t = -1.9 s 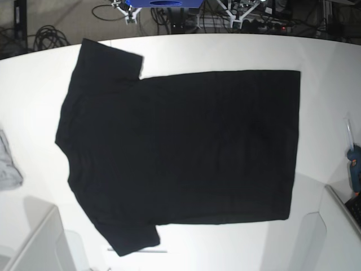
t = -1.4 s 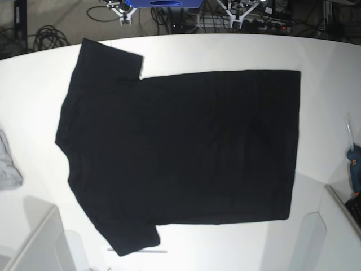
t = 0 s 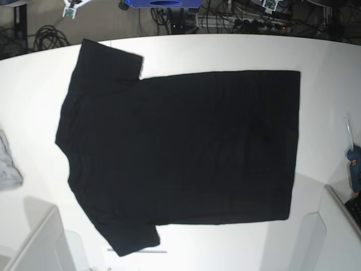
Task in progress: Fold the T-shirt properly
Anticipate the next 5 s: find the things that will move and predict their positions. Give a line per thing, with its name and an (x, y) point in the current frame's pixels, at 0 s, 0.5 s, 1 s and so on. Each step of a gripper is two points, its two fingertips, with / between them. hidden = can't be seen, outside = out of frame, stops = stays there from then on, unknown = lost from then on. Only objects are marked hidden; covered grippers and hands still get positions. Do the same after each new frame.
black T-shirt: (174, 147) (174, 147) (174, 147) (174, 147) (174, 147) (174, 147) (174, 147) (174, 147) (173, 143) (173, 138) (175, 125)
robot's left gripper: (264, 6)/(263, 6) (283, 35)/(283, 35) (305, 55)/(305, 55) (318, 64)/(297, 62) (316, 63)/(298, 64) (320, 65)/(304, 68) (318, 70)/(302, 75) (296, 80)/(282, 84) (282, 82)/(282, 82) (286, 68)/(286, 68) (287, 47)/(287, 46)
robot's right gripper: (79, 5)/(79, 5) (50, 39)/(49, 39) (66, 79)/(51, 72) (59, 92)/(48, 83) (68, 79)/(58, 69) (83, 81)/(72, 74) (79, 75)/(79, 75) (79, 75)/(79, 75) (79, 75)/(79, 75) (72, 67)/(71, 67) (74, 49)/(74, 48)

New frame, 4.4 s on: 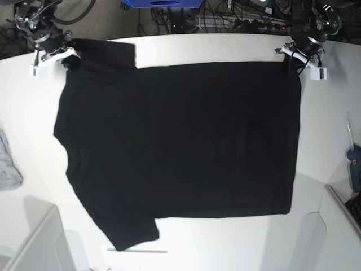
black T-shirt: (173, 140) (175, 127) (177, 121) (179, 127) (181, 140) (183, 147) stops
robot's left gripper: (286, 73)/(286, 73) (287, 50)/(287, 50) (288, 57)/(288, 57) (288, 77)/(288, 77) (296, 99)/(295, 99) (302, 109)/(302, 109) (301, 120)/(300, 120) (297, 121)/(297, 121) (326, 114)/(309, 123) (321, 79)/(305, 88) (319, 76)/(304, 85)
robot's right gripper: (72, 71)/(71, 71) (74, 50)/(73, 50) (72, 62)/(72, 62) (70, 97)/(70, 97) (72, 122)/(71, 122) (89, 140)/(88, 140) (92, 148)/(92, 148) (90, 147)/(88, 145) (67, 139)/(59, 130) (64, 98)/(59, 87) (64, 109)/(60, 98)

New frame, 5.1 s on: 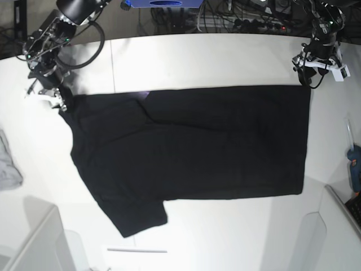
black T-shirt: (184, 148) (184, 148) (184, 148) (184, 148) (182, 133) (182, 117) (182, 109) stops
robot's left gripper: (319, 76)/(304, 85) (315, 77)/(301, 87) (308, 93)/(294, 103) (299, 97)/(298, 98) (302, 84)/(301, 85) (302, 66)/(301, 66) (303, 59)/(302, 59) (307, 58)/(299, 61) (340, 60)/(322, 70) (335, 84)/(335, 84) (331, 86)/(331, 86)
robot's right gripper: (64, 111)/(61, 99) (69, 118)/(66, 107) (73, 119)/(70, 109) (70, 112)/(69, 111) (65, 101)/(64, 99) (59, 83)/(59, 82) (63, 70)/(62, 69) (65, 74)/(60, 65) (39, 71)/(35, 60) (59, 142)/(51, 133) (84, 180)/(69, 171)

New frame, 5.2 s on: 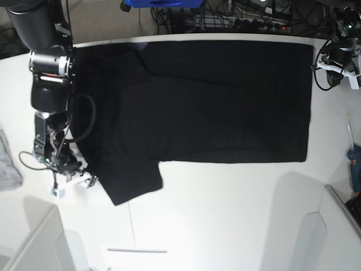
black T-shirt: (182, 108) (182, 108) (182, 108) (182, 108) (182, 108) (182, 108) (182, 108) (182, 107) (183, 104) (184, 95) (185, 85)
robot's left gripper: (331, 86)/(331, 86) (331, 85)/(331, 85) (332, 86)/(331, 86) (345, 100)/(325, 107) (334, 136)/(316, 144) (321, 151)/(302, 158) (303, 160)/(287, 164) (289, 159)/(288, 159) (303, 151)/(302, 151) (312, 132)/(311, 132) (303, 113)/(302, 113)
robot's right gripper: (89, 186)/(73, 177) (104, 185)/(86, 181) (104, 184)/(96, 182) (101, 183)/(101, 182) (101, 183)/(101, 183) (101, 183)/(101, 182) (101, 182)/(101, 182) (99, 181)/(99, 181) (82, 181)/(82, 181) (71, 160)/(71, 160) (68, 130)/(68, 130)

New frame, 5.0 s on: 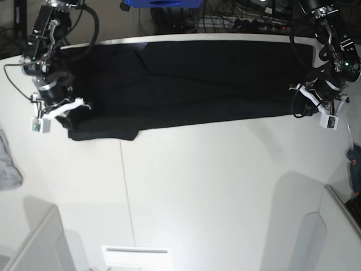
black T-shirt: (184, 85) (186, 80) (186, 79) (186, 79) (186, 79) (186, 79) (185, 79) (183, 81) (180, 82) (176, 82) (173, 82)
robot's left gripper: (303, 114)/(302, 114) (311, 104)/(310, 104) (310, 93)/(309, 92) (310, 92)/(309, 91) (342, 93)/(318, 91) (318, 81)/(298, 82) (299, 86)/(298, 86) (294, 101)/(292, 100) (247, 95)/(245, 94) (205, 99)/(203, 99) (201, 96)/(199, 95)
robot's right gripper: (68, 133)/(68, 133) (68, 108)/(68, 108) (73, 87)/(73, 87) (73, 86)/(73, 85) (60, 83)/(48, 78) (67, 85)/(55, 81) (67, 85)/(55, 81) (66, 88)/(55, 84) (66, 90)/(54, 87) stops

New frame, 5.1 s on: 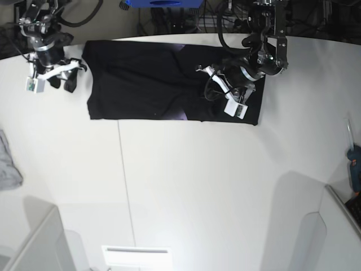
black T-shirt: (173, 82) (173, 82) (173, 82) (173, 82) (173, 82) (159, 88) (147, 95) (146, 99) (154, 99) (161, 99) (165, 97)
robot's left gripper: (201, 96)/(199, 95) (191, 99)/(168, 87) (246, 104)/(246, 104) (284, 91)/(284, 91) (261, 90)/(260, 90) (232, 87)/(232, 87) (190, 92)/(190, 92) (190, 96)/(190, 96) (182, 104)/(182, 104) (184, 99)/(184, 99) (196, 91)/(196, 91)
robot's right gripper: (68, 94)/(56, 90) (85, 94)/(69, 90) (84, 98)/(71, 93) (97, 95)/(88, 88) (112, 84)/(102, 79) (96, 94)/(95, 93) (94, 121)/(92, 121) (115, 110)/(114, 110) (143, 104)/(142, 104) (171, 104)/(169, 104) (179, 99)/(178, 100)

